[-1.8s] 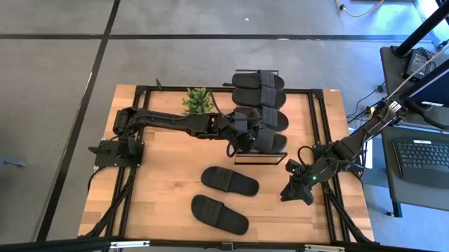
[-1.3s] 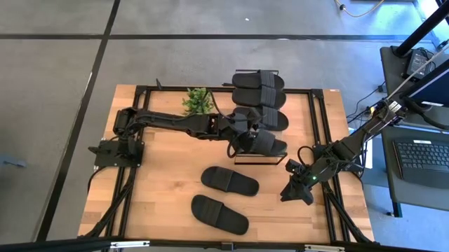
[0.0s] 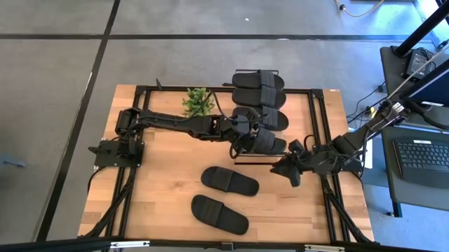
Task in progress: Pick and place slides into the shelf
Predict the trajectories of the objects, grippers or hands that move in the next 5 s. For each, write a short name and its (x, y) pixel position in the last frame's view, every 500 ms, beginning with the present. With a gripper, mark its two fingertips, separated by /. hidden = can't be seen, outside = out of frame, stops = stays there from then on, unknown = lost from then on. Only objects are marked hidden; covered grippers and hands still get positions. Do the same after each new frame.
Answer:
robot's left gripper: (263, 125)/(259, 133) (263, 125)/(259, 132) (263, 126)/(259, 133) (263, 128)/(259, 135) (264, 132)/(260, 139) (264, 132)/(260, 140) (264, 132)/(260, 139) (263, 124)/(260, 132) (263, 131)/(262, 141) (261, 170)/(257, 180) (265, 166)/(266, 175)
robot's right gripper: (271, 171)/(272, 166) (270, 160)/(273, 156) (271, 157)/(275, 153) (271, 155)/(274, 151) (268, 152)/(272, 149) (265, 139)/(268, 136) (260, 140)/(264, 136) (262, 146)/(265, 141) stops

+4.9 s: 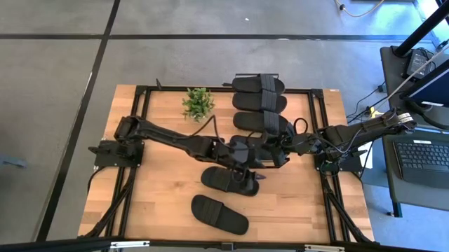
robot's left gripper: (265, 167)/(265, 176) (265, 153)/(267, 162) (265, 152)/(268, 161) (264, 149)/(267, 157) (266, 154)/(268, 162) (249, 149)/(250, 158) (221, 130)/(224, 139) (223, 129)/(225, 137) (230, 130)/(233, 138) (221, 131)/(224, 139) (223, 136)/(226, 145)
robot's right gripper: (262, 146)/(266, 141) (262, 146)/(265, 141) (262, 143)/(265, 138) (266, 144)/(269, 138) (269, 144)/(273, 139) (270, 144)/(274, 139) (270, 144)/(274, 139) (269, 144)/(272, 138) (272, 144)/(275, 137) (274, 143)/(277, 137) (291, 144)/(295, 138)

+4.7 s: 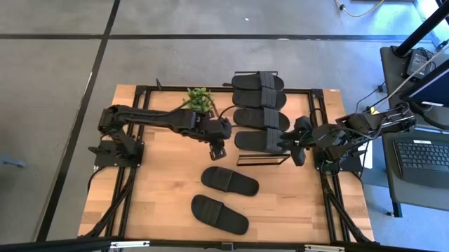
robot's left gripper: (221, 133)/(223, 141) (223, 140)/(226, 148) (224, 141)/(227, 149) (224, 141)/(227, 149) (224, 141)/(227, 150) (222, 148)/(224, 157) (217, 178)/(219, 187) (210, 194)/(215, 202) (205, 215)/(210, 222) (208, 227)/(212, 235) (209, 224)/(213, 229)
robot's right gripper: (277, 144)/(280, 138) (302, 138)/(307, 133) (301, 141)/(306, 136) (295, 143)/(300, 138) (293, 143)/(298, 138) (296, 142)/(301, 137) (282, 143)/(285, 136) (280, 143)/(282, 136) (279, 145)/(282, 138) stops

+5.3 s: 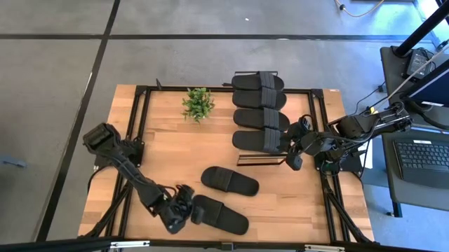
robot's left gripper: (200, 209)/(206, 212) (206, 207)/(211, 211) (208, 206)/(213, 210) (209, 205)/(213, 209) (209, 205)/(214, 208) (212, 201)/(217, 204) (209, 205)/(214, 209) (209, 205)/(213, 209) (208, 209)/(213, 213) (212, 209)/(216, 213) (213, 208)/(217, 211)
robot's right gripper: (277, 147)/(280, 140) (277, 148)/(280, 141) (277, 149)/(280, 142) (264, 170)/(264, 162) (266, 205)/(264, 196) (260, 227)/(257, 218) (256, 245)/(254, 236) (250, 243)/(249, 235) stops

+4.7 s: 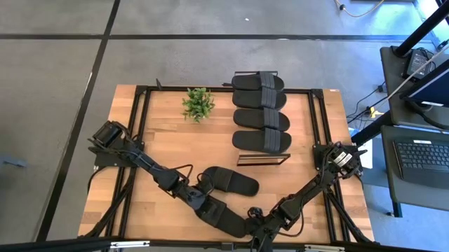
black slide sandal: (221, 216) (221, 216) (222, 216) (223, 216) (217, 208) (196, 193) (183, 178) (181, 169) stops
robot's left gripper: (212, 208)/(217, 212) (213, 207)/(218, 211) (213, 207)/(218, 210) (216, 208)/(216, 209) (214, 206)/(214, 206) (190, 180)/(190, 181) (176, 168)/(176, 168) (181, 160)/(181, 160) (180, 163)/(180, 163) (184, 160)/(184, 161) (186, 159)/(184, 161)
robot's right gripper: (248, 242)/(247, 234) (249, 242)/(248, 234) (258, 227)/(257, 218) (264, 213)/(262, 204) (273, 203)/(272, 194) (282, 186)/(280, 177) (275, 164)/(275, 155) (273, 160)/(274, 151) stops

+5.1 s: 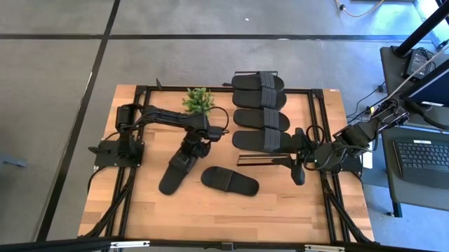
black slide sandal: (178, 169) (179, 168) (179, 168) (179, 168) (179, 168) (179, 168) (179, 168) (181, 166) (189, 154) (198, 142) (203, 135)
robot's left gripper: (186, 156)/(184, 160) (186, 147)/(183, 153) (193, 142)/(194, 149) (176, 169)/(182, 174) (170, 206)/(178, 209) (164, 205)/(171, 207) (161, 202)/(168, 204) (159, 194)/(166, 197) (158, 178)/(165, 181) (166, 155)/(172, 159) (173, 145)/(178, 150)

